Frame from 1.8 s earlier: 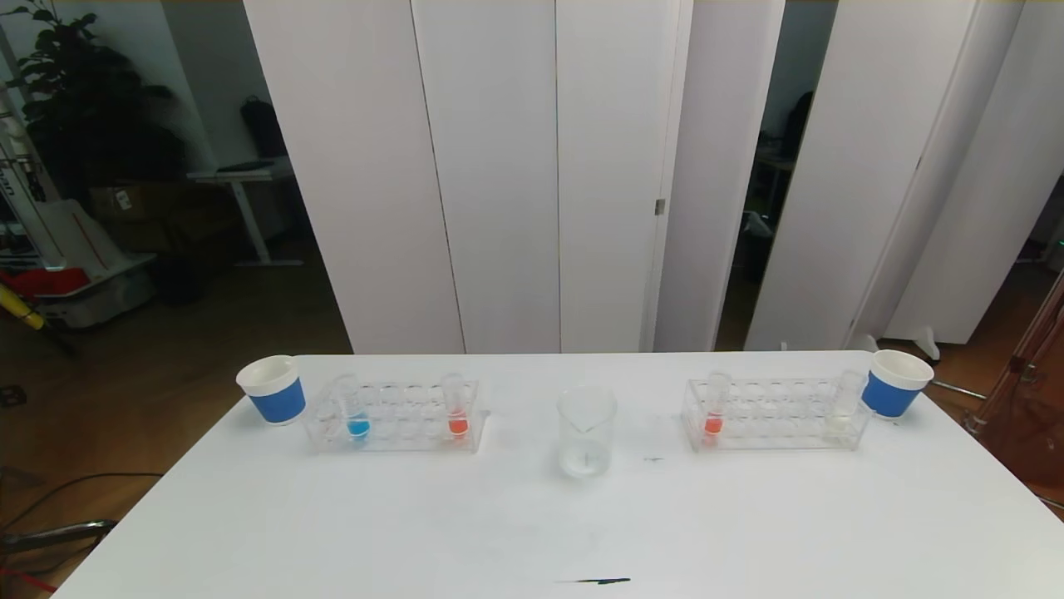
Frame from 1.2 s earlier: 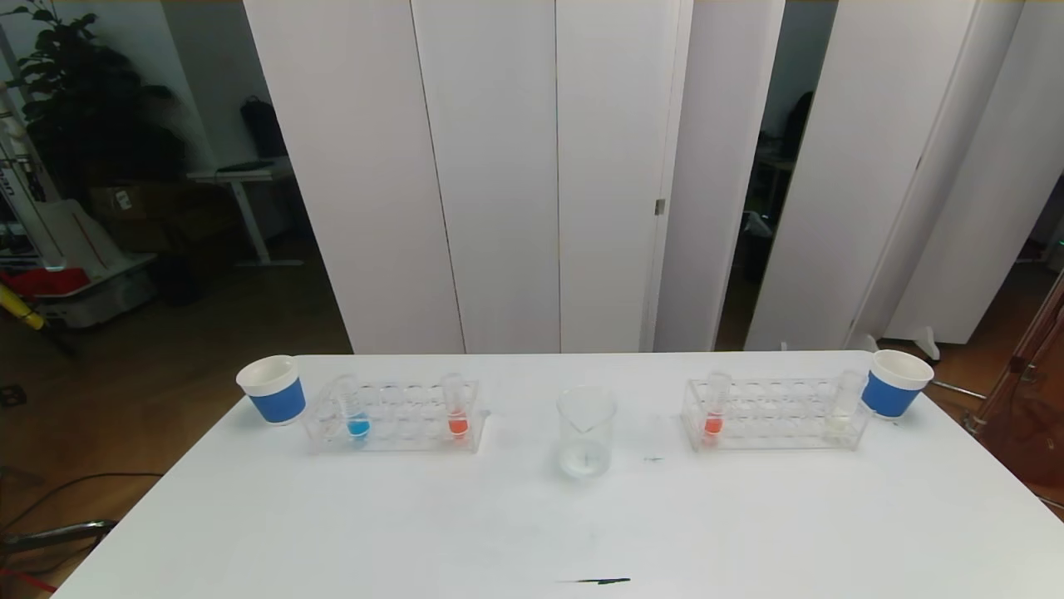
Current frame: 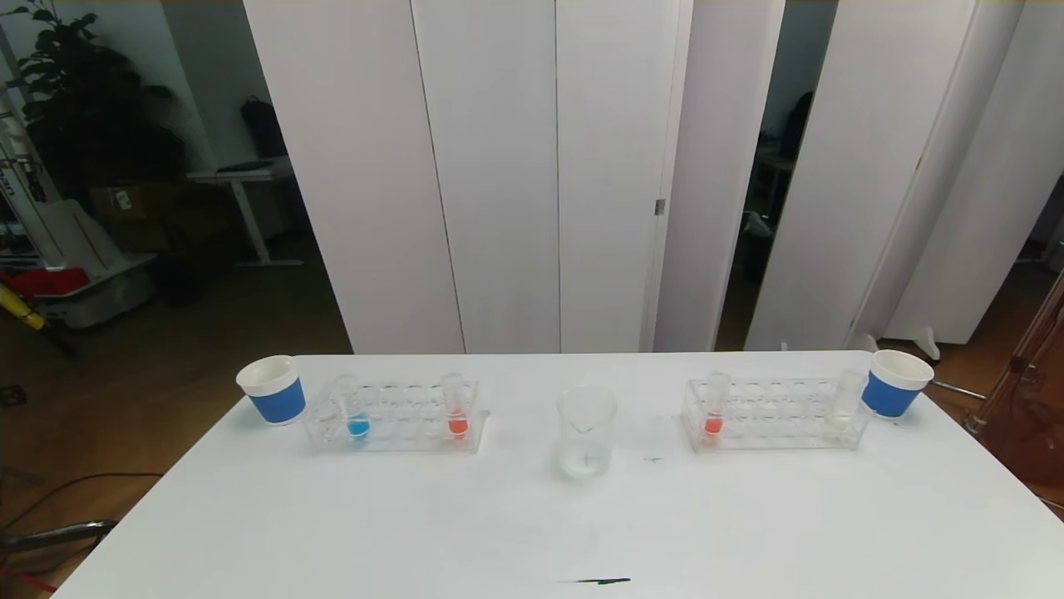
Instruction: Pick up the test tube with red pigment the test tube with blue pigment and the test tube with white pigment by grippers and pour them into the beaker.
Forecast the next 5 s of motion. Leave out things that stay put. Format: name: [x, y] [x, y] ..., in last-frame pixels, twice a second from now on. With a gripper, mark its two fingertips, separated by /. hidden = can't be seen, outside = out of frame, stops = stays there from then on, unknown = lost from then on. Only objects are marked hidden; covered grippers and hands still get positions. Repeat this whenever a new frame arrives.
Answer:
robot's right gripper: outside outside outside outside [981, 344]/outside [862, 345]/[961, 359] [774, 386]/[856, 397] [740, 395]/[817, 402] [712, 390]/[785, 395] [695, 387]/[764, 391] [685, 390]/[752, 394]

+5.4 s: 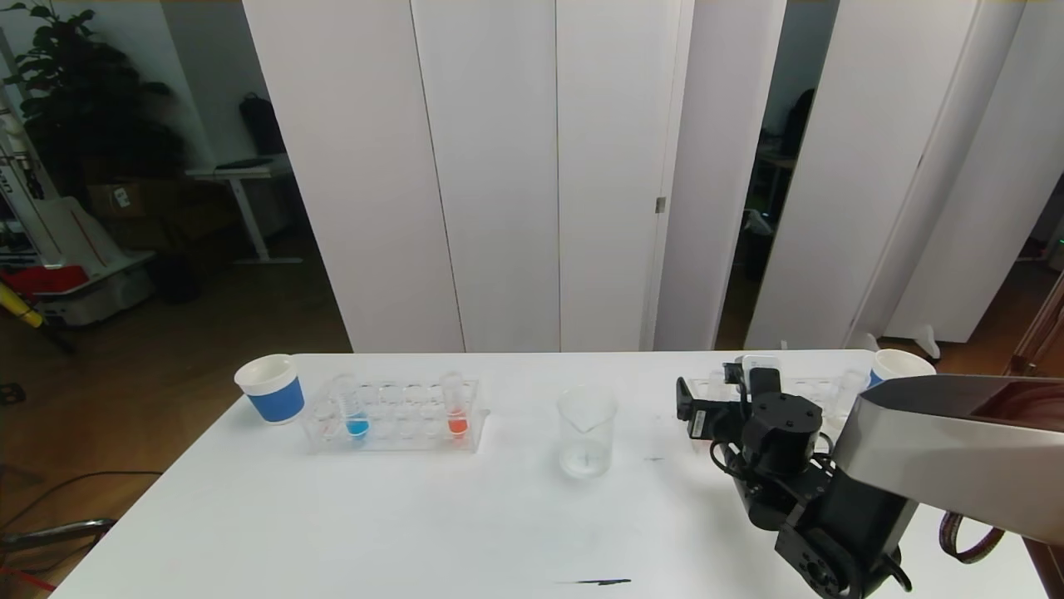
test tube with red pigment: [715, 409] [715, 409] [715, 409] [716, 405] [718, 399] [721, 375] [723, 349] [722, 320] [716, 276] [711, 224] [695, 191]
robot's right gripper: [684, 385]/[752, 388] [686, 381]/[753, 385] [709, 383]/[726, 384] [706, 382]/[727, 383] [706, 380]/[727, 381] [708, 354]/[730, 354] [716, 325]/[739, 325] [716, 301]/[739, 300] [699, 256]/[721, 253] [701, 193]/[722, 186] [671, 177]/[690, 167]

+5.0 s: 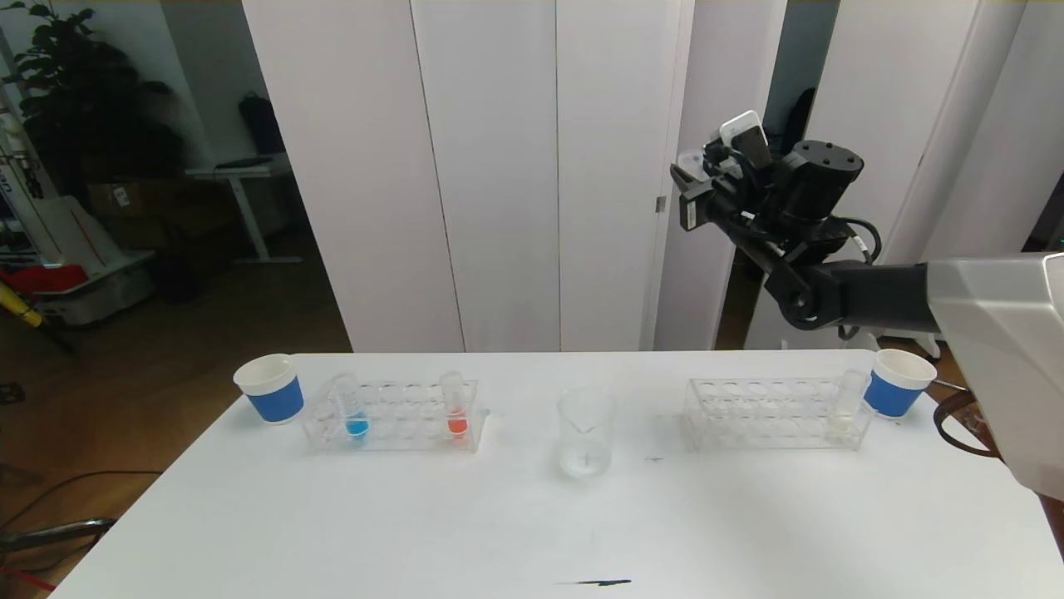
test tube with red pigment: [695, 191] [655, 217] [630, 241] [617, 284] [607, 317] [601, 334] [600, 347] stops
robot's right gripper: [671, 177]/[690, 167] [635, 207]/[649, 195] [614, 235]/[624, 219] [596, 288]/[603, 270] [595, 328]/[600, 309] [585, 348]/[589, 327] [588, 359]/[591, 337] [594, 357]/[596, 336] [592, 359]/[592, 338] [588, 356]/[587, 334] [586, 367]/[584, 346]

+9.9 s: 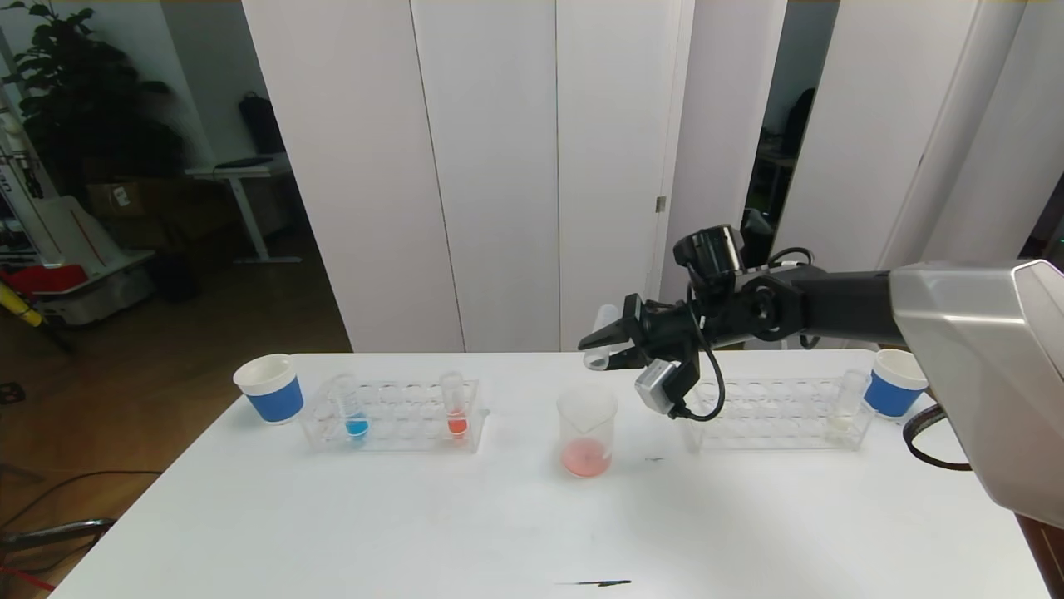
test tube with red pigment: [602, 336] [578, 310] [557, 268] [584, 212] [655, 158] [752, 133] [884, 101] [1027, 105] [1057, 185] [1043, 224] [989, 278]
robot's right gripper: [595, 363]/[585, 346] [579, 341]/[573, 319] [537, 275]/[539, 250] [559, 216]/[571, 195] [626, 142]/[647, 127] [726, 101]/[755, 94] [875, 71]/[910, 69] [1038, 52]/outside outside [1052, 188]/outside [988, 251]/[1016, 258]

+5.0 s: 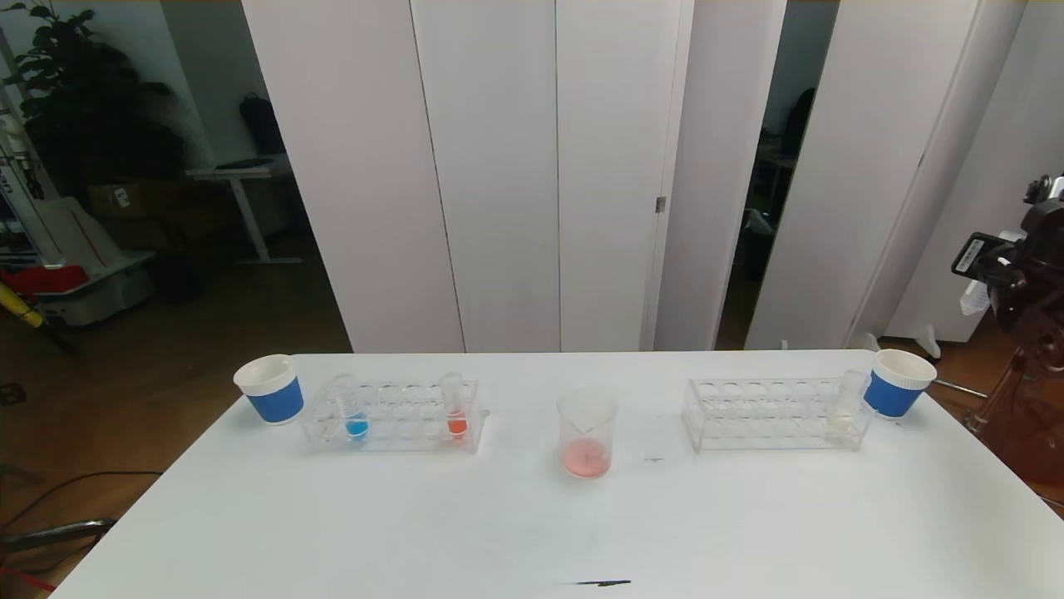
test tube with red pigment: [989, 278] [950, 314] [920, 340] [905, 358] [900, 365] [899, 368] [898, 369] stops
robot's right gripper: [988, 251]/[1016, 258] [945, 287]/[971, 293] [926, 312]/[951, 318] [913, 328]/[937, 334] [908, 334]/[932, 340] [908, 335]/[932, 341] [887, 333]/[956, 350] [884, 332]/[961, 351] [881, 314]/[959, 333] [843, 274]/[929, 288] [873, 253]/[979, 265]

